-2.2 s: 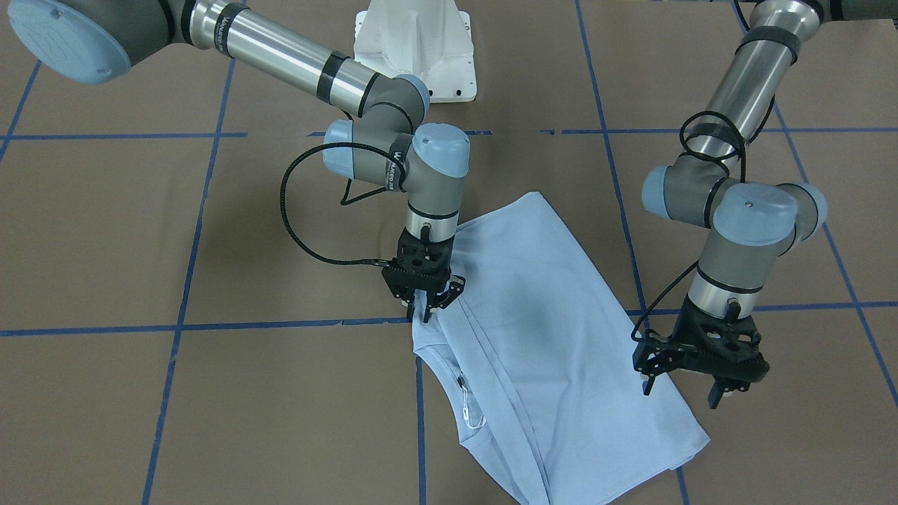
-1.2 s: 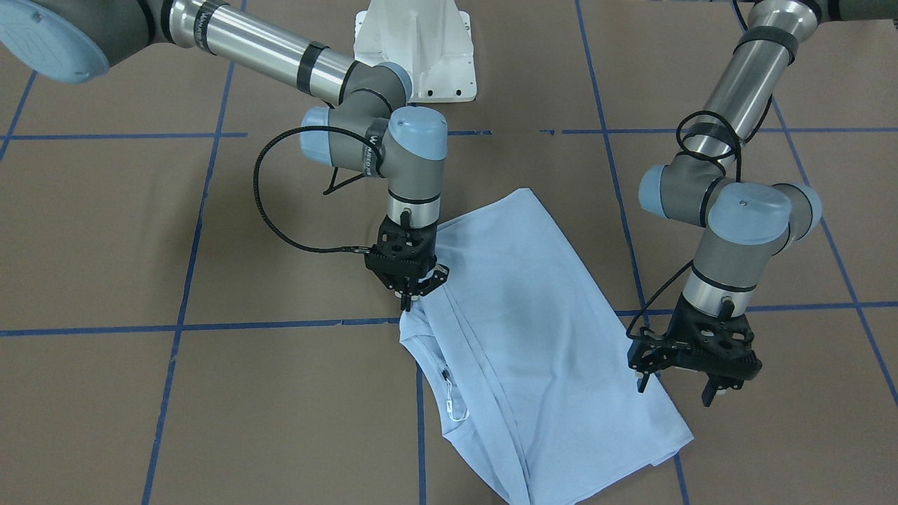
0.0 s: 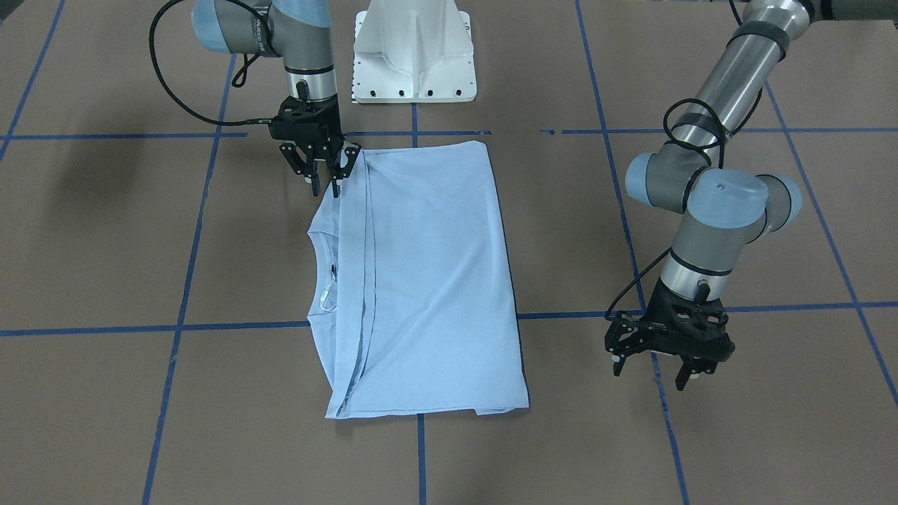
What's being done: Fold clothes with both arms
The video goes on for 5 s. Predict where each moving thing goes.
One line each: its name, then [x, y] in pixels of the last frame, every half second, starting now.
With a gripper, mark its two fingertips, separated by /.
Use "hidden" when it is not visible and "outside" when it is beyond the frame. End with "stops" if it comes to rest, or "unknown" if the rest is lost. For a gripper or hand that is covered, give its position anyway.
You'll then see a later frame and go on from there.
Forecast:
robot's left gripper: [675, 387]/[618, 374] [679, 381]/[621, 367] [670, 376]/[614, 363] [665, 373]/[609, 361] stops
robot's right gripper: [336, 195]/[321, 194] [367, 161]/[321, 163] [368, 152]/[340, 156] [363, 156]/[348, 159] [366, 151]/[354, 154] [360, 153]/[360, 153] [359, 149]/[359, 149] [322, 151]/[322, 151] [317, 144]/[317, 144] [323, 141]/[314, 141] [353, 154]/[309, 159]

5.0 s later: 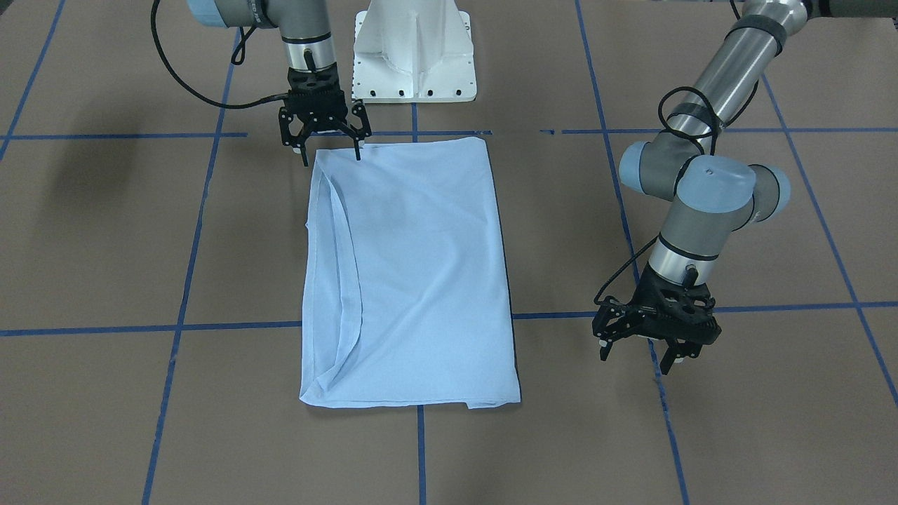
robot's right gripper: [355, 158]/[310, 163] [359, 187]/[312, 192] [344, 191]/[297, 193] [334, 192]/[287, 193] [313, 193]/[264, 191] [309, 187]/[259, 184] [344, 196]/[296, 195] [350, 205]/[315, 206] [342, 206]/[329, 206] [337, 204]/[337, 204] [315, 200]/[314, 200]

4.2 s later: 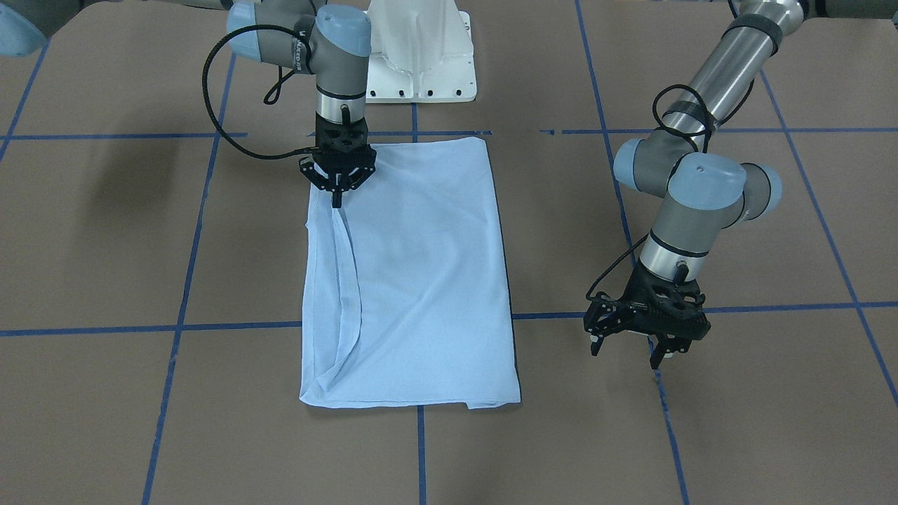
robot's left gripper: [650, 366]/[595, 353] [650, 366]/[595, 353] [650, 365]/[596, 353] [650, 363]/[595, 350] [630, 311]/[580, 297] [580, 197]/[539, 180] [525, 146]/[494, 138] [496, 140]/[470, 134] [483, 145]/[457, 140] stops
robot's right gripper: [339, 205]/[334, 205] [333, 203]/[333, 203] [309, 197]/[308, 197] [330, 188]/[302, 187] [354, 148]/[304, 146] [343, 135]/[301, 137] [330, 137]/[296, 137] stops

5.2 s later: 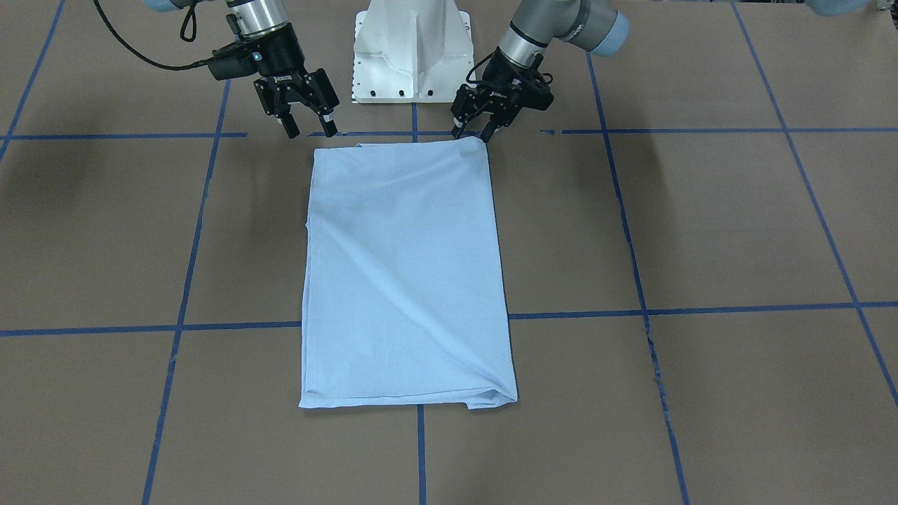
robot's left gripper: [481, 142]/[454, 138] [481, 149]/[454, 145] [490, 152]/[462, 151] [492, 150]/[464, 150] [484, 149]/[457, 148] [483, 150]/[457, 150] [481, 151]/[458, 151] [470, 152]/[468, 152] stops
robot's right gripper: [332, 136]/[297, 137] [332, 137]/[297, 138] [332, 138]/[297, 139] [332, 138]/[297, 139] [331, 140]/[297, 140] [331, 140]/[297, 140] [331, 140]/[297, 140] [338, 140]/[307, 138] [357, 137]/[334, 129] [365, 145]/[345, 135] [365, 151]/[346, 140]

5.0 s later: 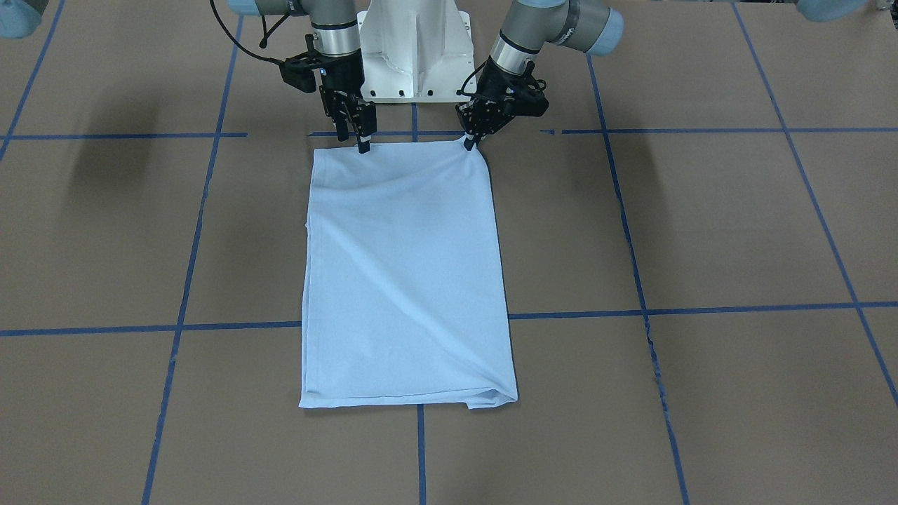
light blue shirt: [404, 278] [404, 278] [404, 278] [404, 278] [404, 278] [404, 278] [407, 244] [412, 202] [415, 166] [416, 187] [417, 207]
robot's left gripper: [468, 150]/[467, 150] [468, 149]/[466, 149] [468, 149]/[466, 149] [468, 149]/[466, 149] [468, 149]/[466, 149] [467, 149]/[466, 149] [466, 145]/[464, 145] [468, 99]/[466, 98] [480, 38]/[478, 38] [478, 74]/[476, 74] [490, 147]/[488, 147]
robot's right gripper: [365, 151]/[345, 140] [366, 156]/[347, 144] [370, 155]/[351, 143] [369, 157]/[350, 144] [369, 157]/[352, 147] [363, 155]/[359, 153] [364, 152]/[363, 151] [366, 106]/[365, 106] [347, 43]/[346, 42] [349, 86]/[348, 86] [363, 159]/[362, 159]

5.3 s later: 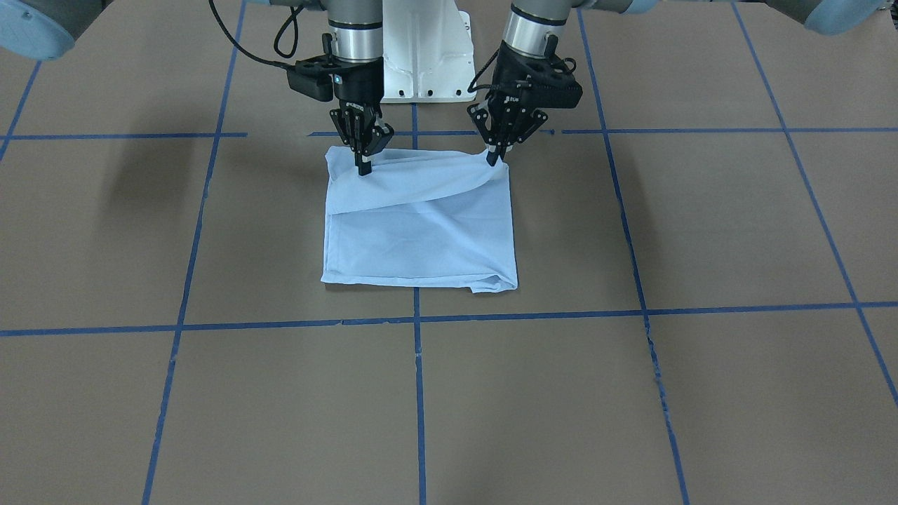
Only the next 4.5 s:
light blue shirt: [418, 220] [419, 231] [421, 235] stops
robot's left gripper: [496, 189]/[494, 189] [498, 249]/[496, 249] [500, 271]/[498, 272] [504, 284]/[500, 285] [535, 278]/[487, 274] [542, 273]/[491, 266] stops
robot's right gripper: [367, 190]/[366, 190] [371, 221]/[370, 220] [372, 250]/[371, 249] [372, 257]/[363, 252] [399, 238]/[356, 225] [402, 238]/[355, 229] [382, 264]/[335, 253] [322, 330]/[270, 315] [332, 328]/[279, 317] [354, 294]/[300, 286]

